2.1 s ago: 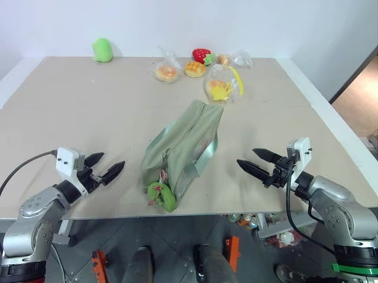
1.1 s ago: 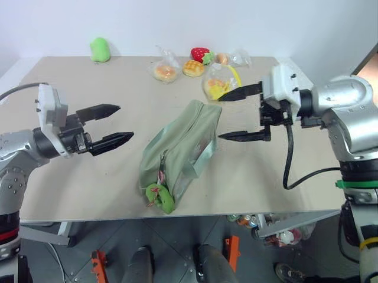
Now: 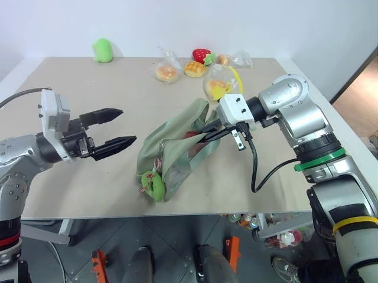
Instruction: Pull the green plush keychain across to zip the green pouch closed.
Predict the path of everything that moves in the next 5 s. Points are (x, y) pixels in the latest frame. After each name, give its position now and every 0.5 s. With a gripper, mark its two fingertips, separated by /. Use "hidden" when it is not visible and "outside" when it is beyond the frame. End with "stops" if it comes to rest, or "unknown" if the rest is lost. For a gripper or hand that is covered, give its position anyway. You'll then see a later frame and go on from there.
green zippered pouch: (177, 147) (183, 140) (186, 130) (174, 118) (169, 123) (163, 127) (158, 131) stops
green plush keychain: (153, 185) (149, 167) (137, 139) (114, 110) (111, 121) (106, 131) (102, 138) stops
left gripper: (123, 111)/(137, 138) (121, 108)/(136, 132) (119, 107)/(134, 129) (120, 108)/(135, 130) (116, 108)/(131, 129) (99, 110)/(114, 127) (88, 111)/(103, 126) (102, 111)/(114, 131) (108, 111)/(119, 133) (94, 123)/(109, 138) (92, 133)/(109, 145)
right gripper: (198, 133)/(197, 142) (197, 125)/(195, 133) (191, 115)/(188, 122) (180, 104)/(177, 109) (177, 109)/(174, 114) (198, 106)/(194, 119) (214, 106)/(209, 125) (208, 114)/(205, 133) (207, 117)/(203, 128) (207, 118)/(202, 125) (208, 119)/(203, 125)

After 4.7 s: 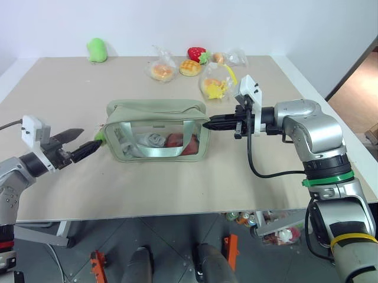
green plush keychain: (102, 137) (103, 138) (105, 134) (122, 119) (139, 104) (147, 96) (140, 98) (136, 100) stops
left gripper: (84, 130)/(102, 141) (97, 135)/(113, 147) (106, 136)/(112, 141) (120, 120)/(125, 126) (134, 104)/(138, 111) (135, 98)/(140, 106) (107, 107)/(117, 120) (97, 116)/(109, 131) (109, 126)/(116, 135) (112, 130)/(115, 132) (112, 130)/(115, 132)
right gripper: (207, 119)/(202, 125) (208, 119)/(203, 125) (208, 119)/(203, 124) (208, 118)/(203, 124) (208, 118)/(203, 124) (208, 118)/(203, 124) (207, 118)/(202, 123) (206, 117)/(201, 123) (206, 117)/(201, 123) (206, 116)/(201, 127) (199, 81)/(193, 103)

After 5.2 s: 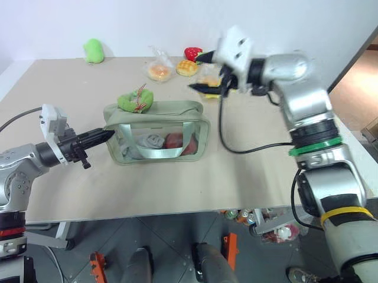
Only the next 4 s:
green plush keychain: (135, 101) (135, 101) (135, 101) (134, 102) (133, 100) (170, 74) (197, 88) (209, 120) (220, 141)
right gripper: (195, 58)/(188, 85) (167, 66)/(168, 94) (146, 84)/(153, 111) (137, 90)/(146, 112) (139, 96)/(142, 105) (178, 71)/(178, 77) (200, 88)/(201, 92) (205, 118)/(206, 123) (213, 137)/(213, 142)

